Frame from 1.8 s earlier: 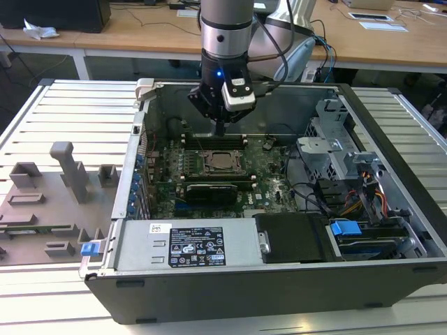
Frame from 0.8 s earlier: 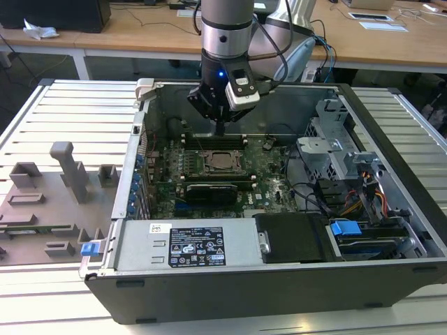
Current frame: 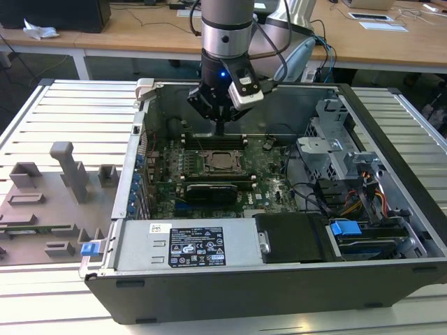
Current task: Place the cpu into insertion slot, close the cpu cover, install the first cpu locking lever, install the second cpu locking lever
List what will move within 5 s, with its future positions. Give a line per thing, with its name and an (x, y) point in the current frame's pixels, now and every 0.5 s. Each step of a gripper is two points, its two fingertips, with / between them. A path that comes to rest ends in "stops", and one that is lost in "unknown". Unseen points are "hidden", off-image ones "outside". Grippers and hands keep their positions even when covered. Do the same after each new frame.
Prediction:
gripper: (220, 135)/(220, 135) (220, 135)/(220, 135) (220, 135)/(219, 135) (220, 135)/(219, 135) (219, 135)/(219, 135) (219, 135)/(219, 135) (219, 135)/(219, 135) (219, 136)/(219, 136) (216, 136)/(216, 136) (211, 136)/(211, 136) (204, 136)/(204, 136)

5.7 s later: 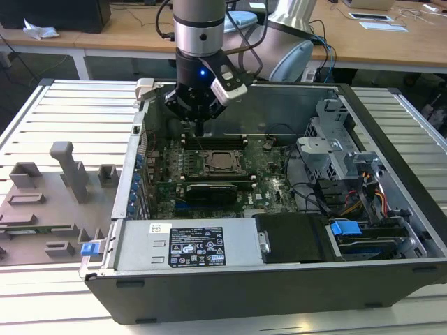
gripper: (200, 135)/(199, 135) (199, 135)/(199, 135) (191, 135)/(190, 135) (183, 135)/(183, 135) (176, 135)/(176, 135) (171, 135)/(171, 135) (171, 135)/(171, 135) (178, 135)/(178, 135) (182, 132)/(182, 132) (186, 132)/(185, 132) (190, 131)/(190, 131)

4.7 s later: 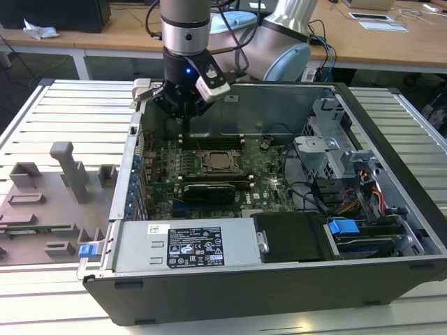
thin metal CPU locking lever: (196, 141) (198, 140) (201, 140) (210, 142) (216, 144) (216, 144) (216, 144) (216, 144) (216, 144) (217, 147) (217, 149)
gripper: (187, 131)/(187, 131) (193, 131)/(193, 131) (198, 131)/(198, 131) (204, 132)/(204, 132) (205, 133)/(205, 133) (205, 133)/(205, 133) (205, 137)/(205, 137) (208, 142)/(208, 142) (211, 144)/(211, 144) (217, 146)/(217, 146) (220, 148)/(220, 148)

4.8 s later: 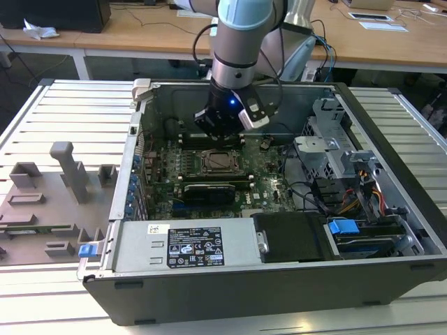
gripper: (219, 147)/(219, 147) (221, 149)/(220, 149) (221, 151)/(221, 151) (222, 151)/(222, 151) (223, 151)/(223, 151) (225, 151)/(225, 151) (226, 150)/(226, 150) (227, 147)/(227, 147) (227, 147)/(227, 147) (228, 151)/(227, 151) (228, 155)/(228, 155)

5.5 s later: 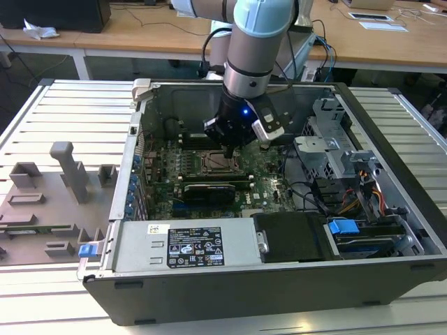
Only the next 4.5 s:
gripper: (228, 156)/(228, 156) (229, 147)/(229, 147) (230, 143)/(230, 143) (230, 141)/(230, 141) (230, 141)/(230, 141) (230, 141)/(230, 141) (230, 142)/(230, 142) (230, 146)/(230, 146) (230, 147)/(230, 147) (230, 149)/(230, 149)

